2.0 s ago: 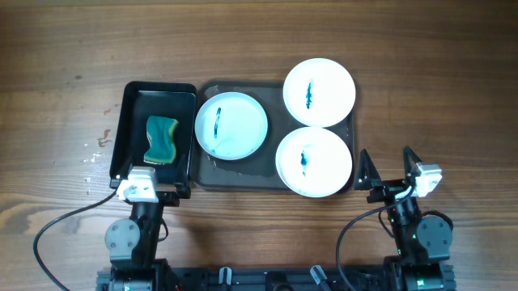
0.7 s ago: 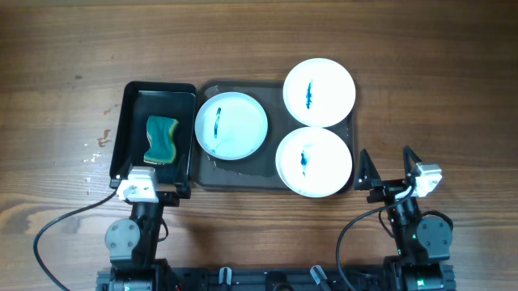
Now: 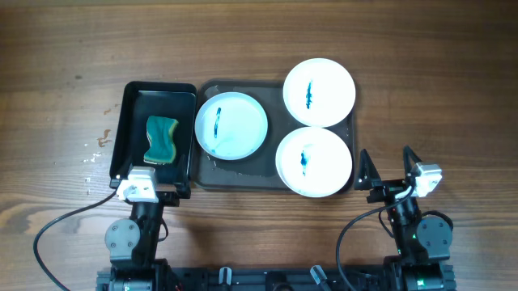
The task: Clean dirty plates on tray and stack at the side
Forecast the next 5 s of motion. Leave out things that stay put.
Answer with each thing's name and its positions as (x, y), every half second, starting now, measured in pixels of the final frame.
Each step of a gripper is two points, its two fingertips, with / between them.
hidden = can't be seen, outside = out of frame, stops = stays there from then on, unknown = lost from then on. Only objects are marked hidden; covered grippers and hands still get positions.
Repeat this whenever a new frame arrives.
robot's left gripper: (135, 154)/(179, 155) (135, 154)/(179, 155) (135, 154)/(179, 155) (133, 151)/(177, 152) (119, 132)/(167, 131) (140, 126)/(182, 123) (122, 130)/(165, 116) (115, 129)/(158, 112) (115, 132)/(158, 116) (119, 135)/(161, 119) (116, 142)/(147, 130)
robot's right gripper: (364, 150)/(403, 147) (364, 150)/(403, 147) (364, 149)/(404, 145) (360, 148)/(402, 139) (347, 115)/(386, 106) (330, 103)/(362, 108) (283, 118)/(304, 120) (271, 121)/(286, 125) (259, 131)/(270, 132) (262, 127)/(265, 128) (264, 127)/(265, 127)

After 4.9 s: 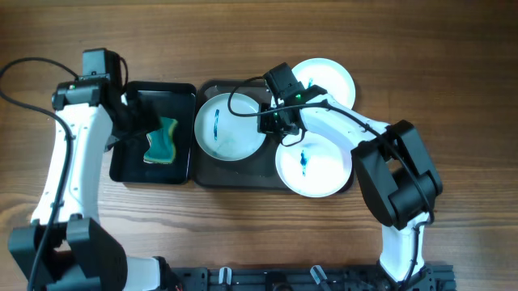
green sponge: (161, 140) (161, 140) (161, 140) (161, 140) (162, 138) (192, 115) (215, 120) (222, 122) (225, 121) (228, 121) (225, 133)
robot's left gripper: (115, 141)/(150, 127) (133, 140)/(160, 131) (146, 141)/(170, 135) (155, 146)/(166, 143) (163, 143)/(163, 143) (183, 113)/(184, 113) (217, 118)/(217, 118) (233, 129)/(233, 129) (211, 130)/(211, 130) (231, 112)/(231, 112) (221, 135)/(221, 135)

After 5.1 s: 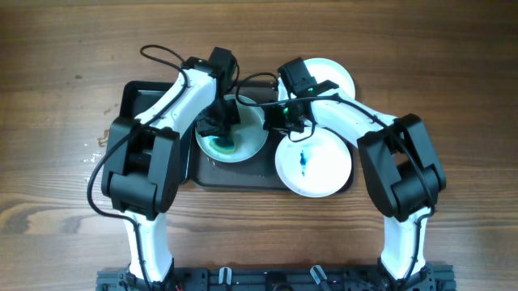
green sponge: (224, 137) (253, 123) (213, 133) (220, 130) (226, 127) (233, 124) (240, 133) (233, 126) (205, 119) (154, 113) (153, 113)
light blue plate: (232, 129) (232, 124) (231, 129) (231, 127) (231, 125) (231, 124) (231, 124) (231, 125) (233, 124) (243, 117) (257, 100)
robot's left gripper: (224, 134)/(224, 134) (251, 122)/(251, 122) (214, 134)/(214, 134) (239, 121)/(239, 121) (223, 138)/(223, 138) (231, 121)/(231, 121) (232, 137)/(232, 137) (230, 120)/(230, 120) (205, 108)/(205, 108) (149, 107)/(149, 107) (149, 107)/(149, 107)
robot's right gripper: (266, 127)/(266, 127) (266, 125)/(266, 125) (264, 126)/(265, 126) (265, 126)/(266, 126) (265, 126)/(266, 126) (265, 126)/(266, 126) (265, 126)/(265, 126) (265, 126)/(265, 126) (265, 127)/(265, 127) (280, 113)/(280, 113) (289, 100)/(289, 100)

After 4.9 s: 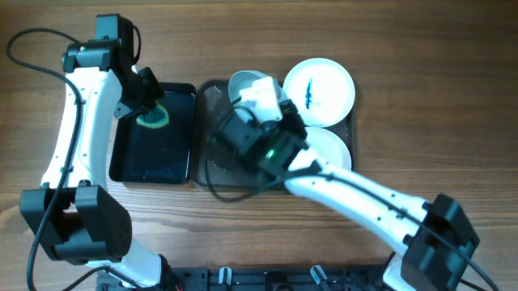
green sponge: (153, 113) (153, 113) (153, 113) (153, 114) (153, 115) (153, 115) (153, 115) (153, 114) (152, 116) (154, 113) (166, 102)
light blue plate: (256, 100) (263, 98) (276, 98) (318, 109) (360, 120) (394, 129) stops
robot's left gripper: (149, 107)/(149, 107) (149, 107)/(149, 107) (149, 107)/(149, 107) (149, 110)/(149, 110) (149, 110)/(149, 110) (149, 110)/(149, 110) (149, 109)/(149, 109) (149, 109)/(149, 109) (149, 112)/(149, 112) (151, 104)/(151, 104) (159, 98)/(159, 98)
robot's right gripper: (291, 101)/(291, 101) (285, 101)/(285, 101) (319, 89)/(320, 89) (425, 114)/(425, 114) (422, 136)/(430, 142) (381, 95)/(414, 105) (341, 96)/(378, 102) (341, 96)/(378, 102) (341, 96)/(378, 102) (341, 96)/(378, 102) (341, 85)/(377, 95)

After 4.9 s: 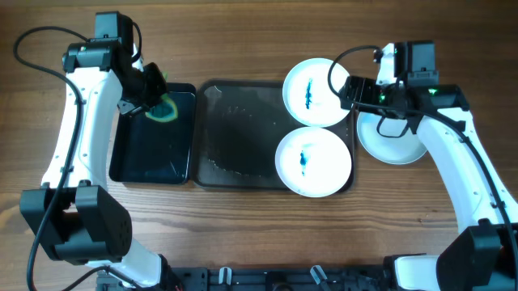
green sponge: (162, 103) (182, 98) (185, 97) (185, 98) (185, 98) (195, 98) (206, 101) (222, 112) (237, 123) (244, 128) (240, 123)
white plate: (319, 92) (319, 92) (319, 92) (319, 92) (318, 89) (278, 110) (246, 127) (247, 126) stops
robot's left gripper: (158, 100)/(158, 100) (179, 94)/(179, 94) (183, 93)/(183, 93) (182, 94)/(183, 94) (182, 94)/(183, 94) (182, 94)/(182, 94) (214, 102)/(214, 102) (238, 132)/(238, 132) (235, 126)/(235, 126) (247, 126)/(247, 126) (228, 126)/(228, 126)
robot's right gripper: (341, 91)/(378, 99) (344, 77)/(374, 88) (347, 87)/(364, 92) (350, 90)/(356, 91) (352, 97)/(352, 97) (283, 108)/(283, 108) (280, 125)/(280, 125) stops

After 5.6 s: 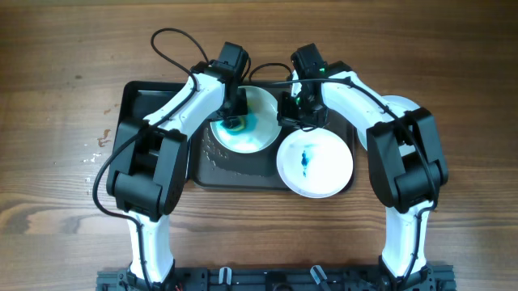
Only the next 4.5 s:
green sponge: (234, 117) (259, 125) (224, 117) (194, 112) (164, 106) stops
white plate: (246, 120) (246, 124) (246, 121) (254, 108) (261, 94) (251, 101) (288, 85) (381, 106) (397, 123) (394, 129)
robot's left gripper: (228, 115)/(228, 115) (259, 128)/(259, 128) (224, 121)/(224, 121) (155, 99)/(155, 99) stops
robot's right gripper: (281, 123)/(281, 123) (281, 124)/(281, 124) (281, 124)/(282, 124) (283, 115)/(283, 115) (286, 91)/(287, 90) (274, 90)/(274, 90) (321, 80)/(321, 80) (434, 119)/(435, 119) (433, 143)/(439, 148) (359, 137)/(374, 142)

